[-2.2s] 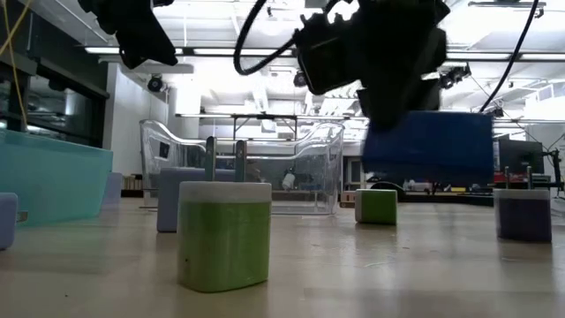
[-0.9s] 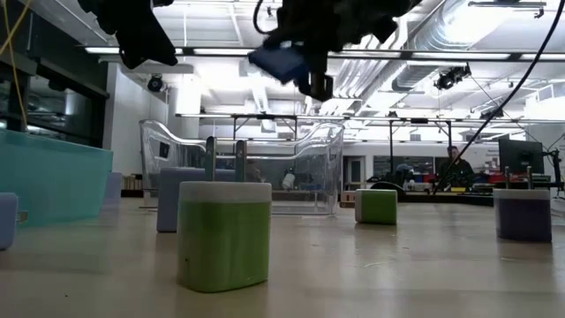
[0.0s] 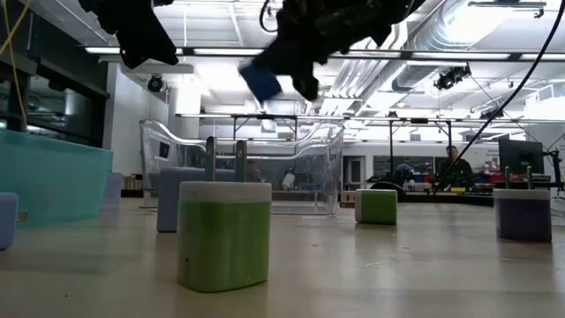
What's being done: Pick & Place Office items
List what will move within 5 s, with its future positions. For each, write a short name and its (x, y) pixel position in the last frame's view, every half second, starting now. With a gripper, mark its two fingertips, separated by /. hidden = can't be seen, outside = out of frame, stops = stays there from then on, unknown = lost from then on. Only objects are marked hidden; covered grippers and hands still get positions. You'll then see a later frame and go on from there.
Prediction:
blue rectangular box: (260, 79) (231, 23) (229, 18) (229, 17) (228, 19) (227, 22) (222, 11) (219, 2) (219, 3) (216, 4) (208, 9)
robot's left gripper: (175, 62)/(174, 54) (199, 31)/(197, 22) (206, 20)/(204, 10) (207, 18)/(205, 7) (210, 12)/outside (215, 2)/outside (215, 1)/outside outside outside stops
robot's right gripper: (253, 64)/(254, 69) (231, 4)/(230, 10) outside outside/(228, 2) outside/(229, 6) (228, 5)/(228, 11) outside outside outside outside outside

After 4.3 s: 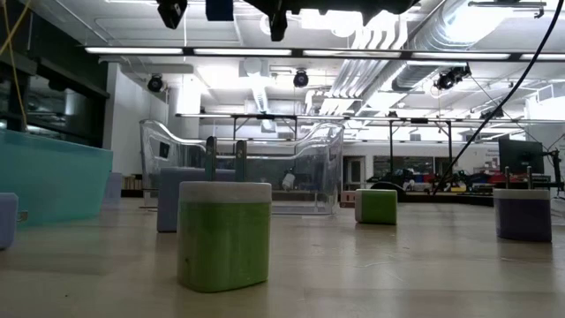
blue rectangular box: (219, 3) (211, 7) (203, 12) (162, 24) (70, 44) (13, 55) hidden hidden hidden hidden hidden
robot's left gripper: outside outside outside (172, 9)/outside (81, 29)/(77, 18) outside outside outside outside outside outside
robot's right gripper: outside outside outside/(226, 1) (253, 2)/(251, 25) (258, 11)/(257, 35) (262, 6)/(260, 32) outside/(260, 26) stops

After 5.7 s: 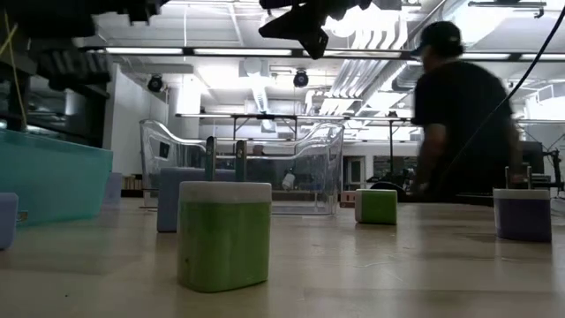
robot's left gripper: outside (154, 31)/(148, 10) (182, 44)/(178, 27) (174, 40)/(171, 26) (162, 43)/(159, 30) (162, 44)/(159, 30) (162, 38)/(159, 25) (141, 47)/(141, 37) (139, 51)/(139, 40) (137, 51)/(137, 40) (110, 44)/(108, 34)
robot's right gripper: (261, 6)/(260, 31) (260, 35)/(262, 54) (263, 51)/(266, 67) (295, 31)/(297, 48) (332, 22)/(330, 43) (329, 46)/(332, 61) (330, 66)/(332, 77) (340, 98)/(343, 104) (348, 149)/(352, 149) (351, 157)/(360, 156) (355, 159)/(363, 158)

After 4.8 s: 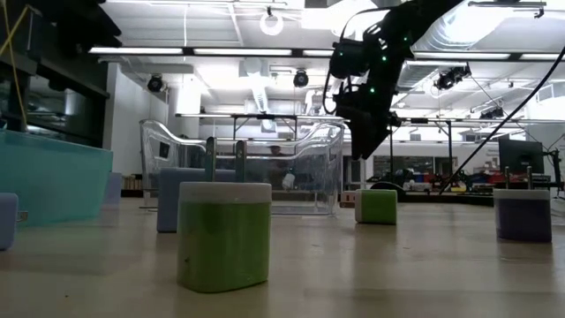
robot's left gripper: (120, 47)/(120, 37) (107, 53)/(106, 45) (134, 47)/(132, 39) (147, 88)/(146, 82) (154, 113)/(154, 107) (155, 118)/(155, 112) (160, 99)/(159, 93) stops
robot's right gripper: (355, 159)/(363, 158) (354, 159)/(363, 158) (354, 159)/(363, 158) (354, 159)/(363, 158) (353, 158)/(361, 158) (353, 158)/(361, 158) (347, 156)/(356, 156) (340, 153)/(352, 156) (334, 151)/(349, 156) (332, 156)/(347, 163) (328, 151)/(343, 156)

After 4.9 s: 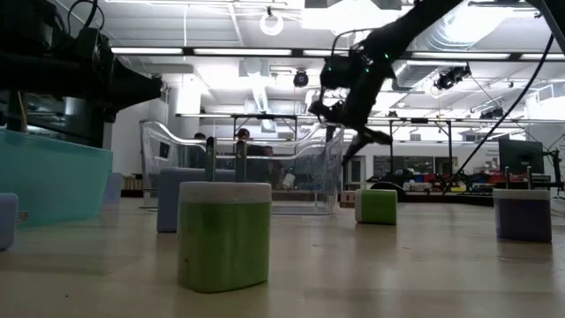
robot's right gripper: (325, 158)/(340, 164) (346, 157)/(358, 158) (342, 161)/(352, 161) (341, 174)/(351, 174) (340, 173)/(358, 173) (341, 184)/(368, 186) (337, 183)/(365, 184) (333, 182)/(361, 185) (334, 182)/(362, 185) (337, 182)/(364, 185) (345, 191)/(373, 193)

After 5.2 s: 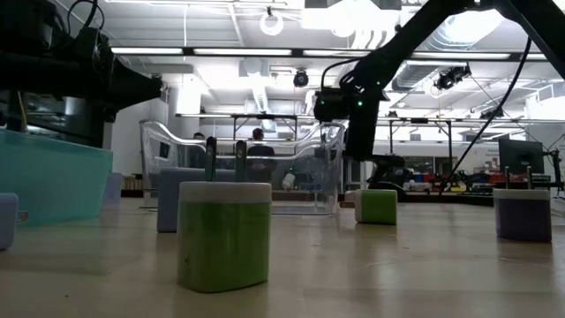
pink USB charger: (350, 199) (350, 199) (350, 199) (350, 199) (350, 198) (305, 172) (282, 150) (259, 127) (244, 113) (261, 136) (277, 159)
robot's right gripper: (340, 191)/(367, 195) (341, 202)/(369, 205) (342, 202)/(370, 205) (349, 203)/(367, 205) (346, 200)/(363, 201) (307, 169)/(321, 176) (256, 122)/(265, 136) (237, 99)/(245, 112) (238, 114)/(245, 123) (263, 133)/(268, 142) (283, 165)/(286, 169)

